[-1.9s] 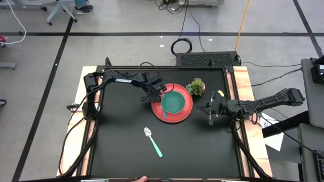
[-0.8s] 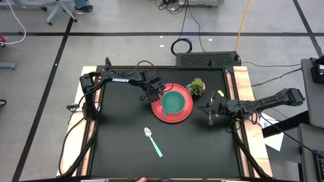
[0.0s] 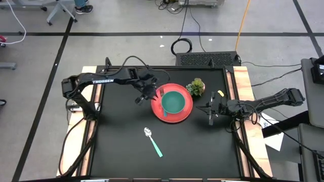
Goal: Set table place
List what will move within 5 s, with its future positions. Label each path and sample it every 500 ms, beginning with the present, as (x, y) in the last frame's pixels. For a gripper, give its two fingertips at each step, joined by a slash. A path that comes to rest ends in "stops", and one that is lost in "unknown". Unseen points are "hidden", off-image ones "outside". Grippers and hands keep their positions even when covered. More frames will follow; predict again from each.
left gripper: (158, 98)/(156, 100) (155, 105)/(152, 107) (159, 98)/(157, 101) (156, 90)/(155, 93) (148, 92)/(148, 95) (144, 98)/(144, 101) (140, 105)/(139, 108) stops
right gripper: (196, 106)/(196, 108) (196, 106)/(196, 108) (196, 106)/(196, 108) (196, 106)/(196, 108) (196, 106)/(196, 108) (196, 107)/(196, 108) (196, 107)/(196, 109) (195, 111)/(195, 113) (191, 115)/(191, 118) (180, 122)/(182, 125) (170, 128)/(172, 133)

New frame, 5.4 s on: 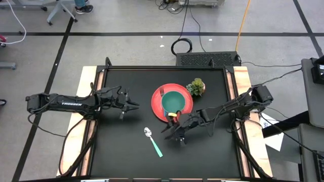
left gripper: (140, 105)/(139, 108) (140, 105)/(139, 108) (140, 106)/(139, 109) (140, 106)/(139, 109) (139, 106)/(139, 109) (139, 106)/(139, 109) (139, 106)/(139, 109) (139, 109)/(138, 112) (140, 117)/(138, 120) (142, 128)/(138, 131) (146, 131)/(143, 134)
right gripper: (161, 132)/(165, 139) (154, 134)/(158, 141) (155, 136)/(159, 142) (155, 137)/(159, 143) (156, 140)/(161, 147) (155, 139)/(160, 145) (155, 140)/(159, 145) (153, 138)/(157, 143) (156, 133)/(159, 137) (162, 126)/(164, 128) (175, 119)/(176, 121)

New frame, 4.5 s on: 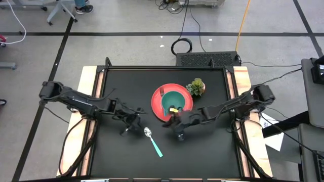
spoon with mint handle: (153, 142) (153, 142) (153, 142) (153, 142) (153, 142) (153, 142) (153, 142) (154, 141) (157, 139) (165, 130) (172, 117)
left gripper: (142, 128)/(138, 131) (146, 131)/(143, 134) (150, 134)/(146, 137) (152, 139)/(148, 142) (153, 141)/(149, 144) (155, 141)/(150, 144) (155, 140)/(151, 143) (154, 141)/(153, 142) (157, 138)/(156, 139) (164, 128)/(163, 129) (172, 116)/(171, 117)
right gripper: (162, 126)/(164, 128) (175, 119)/(176, 121) (179, 116)/(180, 118) (180, 114)/(180, 116) (180, 115)/(180, 116) (180, 115)/(180, 116) (180, 115)/(180, 116) (180, 115)/(180, 116) (181, 115)/(181, 117) (184, 116)/(184, 117) (188, 117)/(188, 118)

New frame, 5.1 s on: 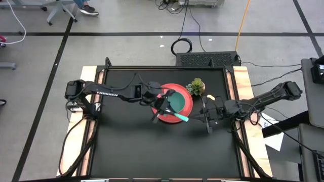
spoon with mint handle: (174, 114) (174, 110) (174, 108) (175, 99) (179, 94) (182, 94) (182, 97) (183, 99) (181, 101) (180, 102) (178, 103)
left gripper: (174, 113)/(173, 115) (176, 109)/(175, 111) (176, 107)/(176, 109) (178, 98)/(178, 100) (181, 93)/(181, 95) (182, 94)/(182, 95) (182, 96)/(183, 97) (183, 98)/(183, 100) (181, 100)/(181, 101) (179, 102)/(179, 103) (177, 103)/(178, 104)
right gripper: (189, 117)/(189, 118) (196, 113)/(196, 114) (201, 108)/(201, 110) stops

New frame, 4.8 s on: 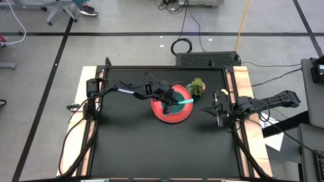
left gripper: (178, 103)/(178, 104) (177, 103)/(177, 105) (176, 103)/(177, 105) (176, 104)/(176, 106) (176, 103)/(176, 106) (176, 103)/(176, 107) (177, 101)/(177, 107) (176, 100)/(176, 107) (175, 98)/(174, 106) (172, 105)/(171, 108) (169, 104)/(168, 106)

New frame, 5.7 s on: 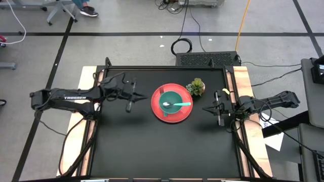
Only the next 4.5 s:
left gripper: (148, 97)/(147, 99) (142, 96)/(142, 98) (137, 96)/(137, 98) (133, 96)/(133, 98) (133, 97)/(133, 98) (132, 97)/(132, 99) (132, 98)/(132, 99) (133, 99)/(133, 100) stops

